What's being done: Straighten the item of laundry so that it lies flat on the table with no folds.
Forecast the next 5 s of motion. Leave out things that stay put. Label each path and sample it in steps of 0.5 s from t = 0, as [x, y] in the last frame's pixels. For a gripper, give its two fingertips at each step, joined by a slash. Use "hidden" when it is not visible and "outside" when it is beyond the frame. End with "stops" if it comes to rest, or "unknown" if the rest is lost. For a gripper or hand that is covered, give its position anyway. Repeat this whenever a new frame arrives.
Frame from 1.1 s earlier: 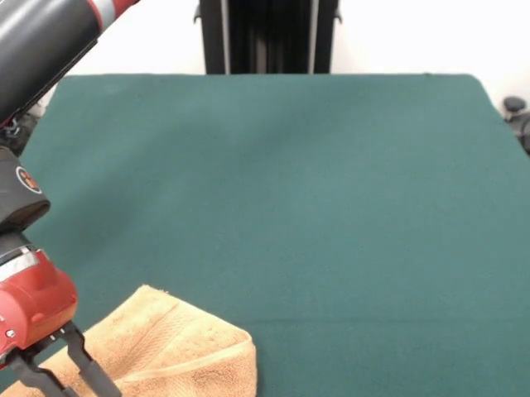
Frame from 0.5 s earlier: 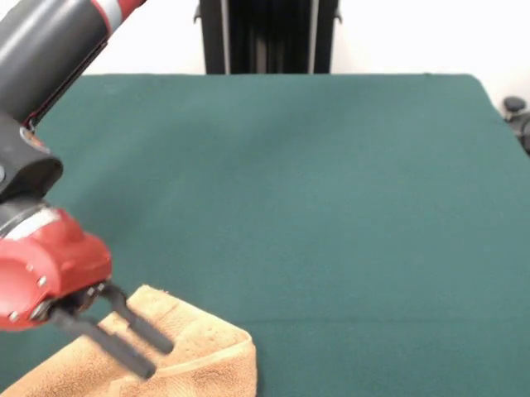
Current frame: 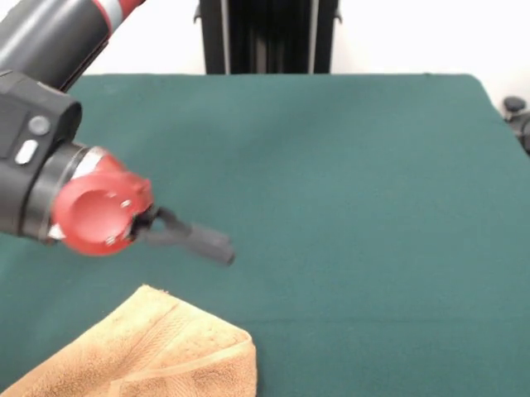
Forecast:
orange towel: [146, 362] [146, 362] [146, 362] [146, 362] [146, 362] [146, 362] [144, 369] [128, 382] [111, 392] [100, 393] [98, 394]
gripper: [229, 257]/[226, 246] [242, 219]/[225, 204] [220, 265]/[203, 243] [203, 304]/[190, 281] [224, 258]/[210, 239] [233, 250]/[218, 231] [176, 333]/[165, 307] [130, 383]/[121, 354] [104, 388]/[102, 381] [87, 392]/[87, 392] [83, 393]/[83, 393]

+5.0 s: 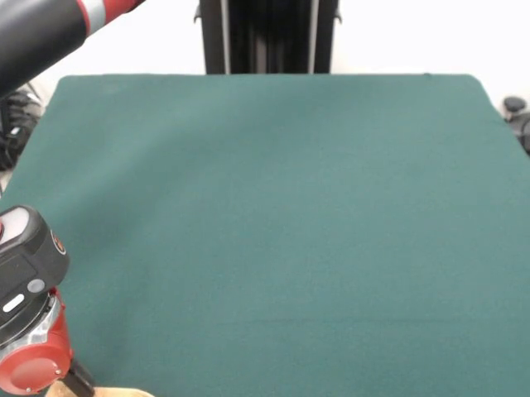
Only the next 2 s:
gripper: [83, 393]/[83, 393] outside/[78, 378] outside/[74, 377] outside/[71, 379] outside/[66, 389]

